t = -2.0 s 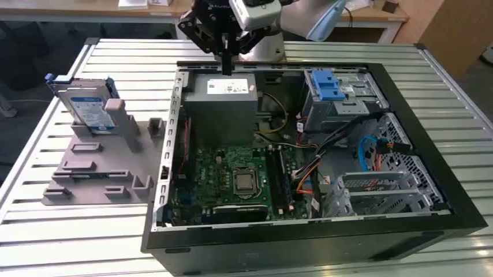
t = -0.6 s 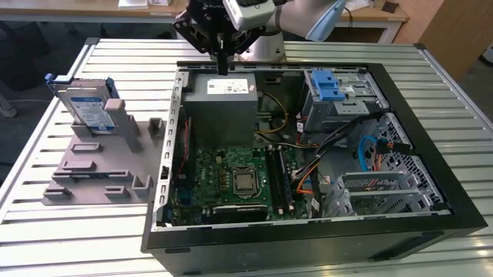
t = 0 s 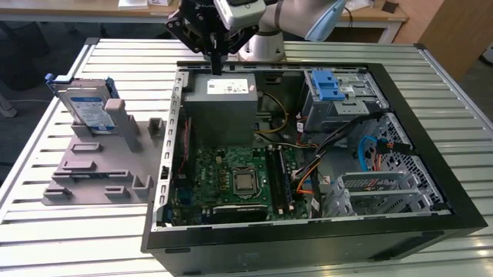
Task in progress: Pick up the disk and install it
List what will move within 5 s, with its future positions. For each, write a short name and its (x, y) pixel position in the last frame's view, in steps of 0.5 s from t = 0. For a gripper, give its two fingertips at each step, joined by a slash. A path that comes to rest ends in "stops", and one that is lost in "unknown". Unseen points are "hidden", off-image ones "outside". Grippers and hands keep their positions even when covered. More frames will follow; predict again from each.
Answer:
gripper: (220, 73)/(219, 73) (215, 73)/(214, 73) (212, 73)/(212, 73) (210, 73)/(210, 73) (208, 74)/(207, 74) (205, 74)/(205, 74) (203, 74)/(203, 74) (200, 74)/(200, 74) (198, 74)/(197, 74) (195, 74)/(195, 74) (192, 74)/(192, 74)

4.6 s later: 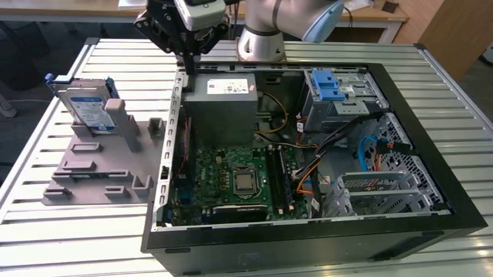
gripper: (195, 74)/(194, 74) (192, 74)/(192, 74) (189, 74)/(189, 74) (187, 74)/(186, 74) (184, 74)/(184, 74) (181, 74)/(181, 74) (177, 74)/(177, 74) (171, 74)/(170, 74) (167, 74)/(166, 74) (163, 74)/(162, 74) (160, 74)/(159, 74)

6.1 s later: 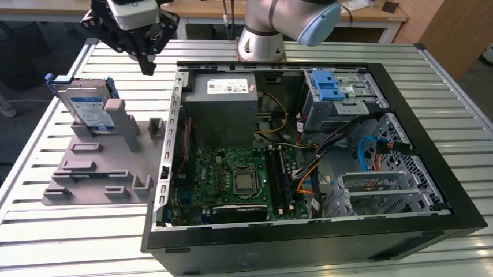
gripper: (152, 74)/(152, 74) (149, 74)/(148, 74) (145, 74)/(145, 74) (142, 74)/(142, 74) (138, 74)/(137, 74) (131, 73)/(131, 73) (126, 72)/(126, 72) (122, 72)/(121, 72) (118, 71)/(117, 71) (113, 71)/(113, 71) (110, 71)/(109, 71)

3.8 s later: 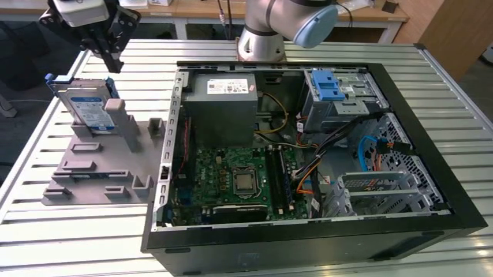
gripper: (119, 72)/(119, 72) (115, 71)/(115, 71) (111, 71)/(110, 71) (109, 71)/(109, 71) (109, 71)/(109, 71) (108, 71)/(107, 71) (106, 71)/(106, 71) (104, 71)/(104, 71) (102, 71)/(102, 71) (97, 70)/(97, 70) (92, 67)/(91, 67)

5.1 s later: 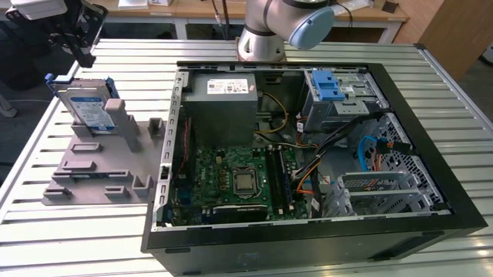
gripper: (91, 67)/(90, 67) (83, 66)/(82, 66) (74, 65)/(74, 65) (70, 64)/(70, 64) (64, 65)/(63, 65) (57, 65)/(57, 65) stops

